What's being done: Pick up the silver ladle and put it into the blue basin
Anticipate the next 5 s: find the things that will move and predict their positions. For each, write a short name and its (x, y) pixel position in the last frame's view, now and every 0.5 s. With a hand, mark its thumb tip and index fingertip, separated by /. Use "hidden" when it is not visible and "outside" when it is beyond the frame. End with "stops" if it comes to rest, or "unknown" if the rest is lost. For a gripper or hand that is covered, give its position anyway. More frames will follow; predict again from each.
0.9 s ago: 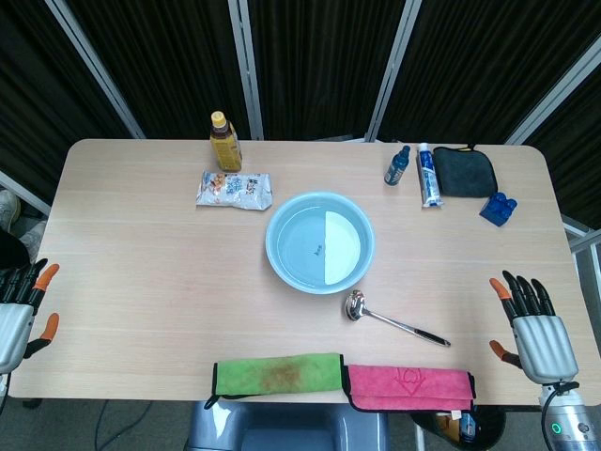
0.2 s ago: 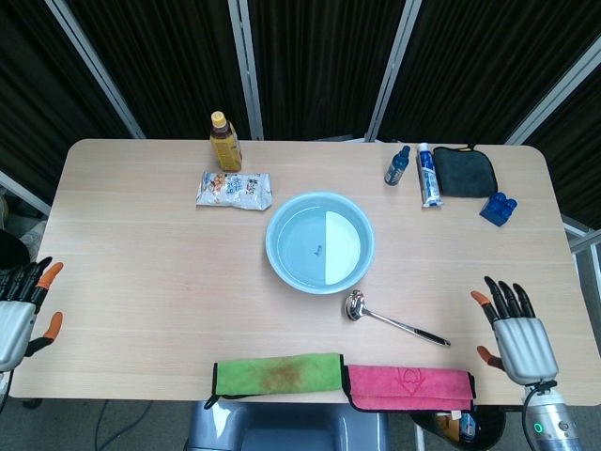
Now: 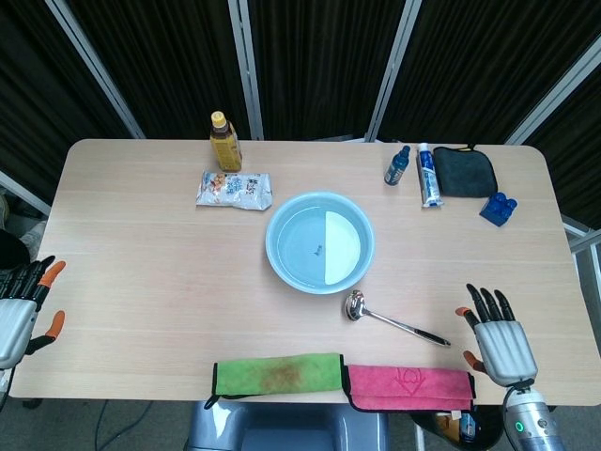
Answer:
silver ladle: (393, 320) (393, 320) (393, 320) (393, 320) (393, 320) (393, 329) (397, 334) (404, 334) (407, 332) (412, 320) (411, 304)
left robot hand: (62, 312)/(64, 262) (55, 307)/(56, 257) (51, 304)/(52, 255) (51, 302)/(51, 252) (52, 302)/(52, 252) (50, 301)/(50, 251) (53, 302)/(54, 252) (56, 305)/(59, 256) (62, 309)/(65, 260) (60, 309)/(64, 259) (56, 306)/(57, 256)
right robot hand: (465, 352)/(456, 311) (433, 349)/(426, 322) (418, 343)/(412, 319) (410, 340)/(404, 318) (403, 337)/(397, 318) (400, 333)/(396, 323) (404, 333)/(402, 326) (413, 333)/(411, 326) (416, 333)/(414, 325) (420, 322)/(418, 314) (420, 306)/(418, 299)

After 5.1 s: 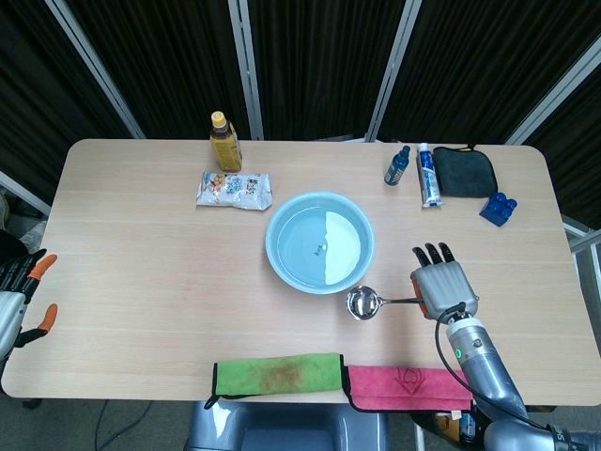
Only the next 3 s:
silver ladle: (411, 301) (381, 281) (360, 258) (351, 248) (344, 252) (340, 258) (339, 256)
left robot hand: (54, 305)/(55, 256) (50, 301)/(49, 252) (38, 297)/(35, 247) (33, 296)/(27, 247) (33, 295)/(27, 245) (29, 294)/(23, 244) (26, 293)/(21, 244)
right robot hand: (420, 303)/(418, 296) (391, 281)/(388, 275) (370, 257)/(367, 250) (362, 247)/(360, 241) (357, 254)/(355, 247) (353, 259)/(350, 253) (351, 257)/(348, 251)

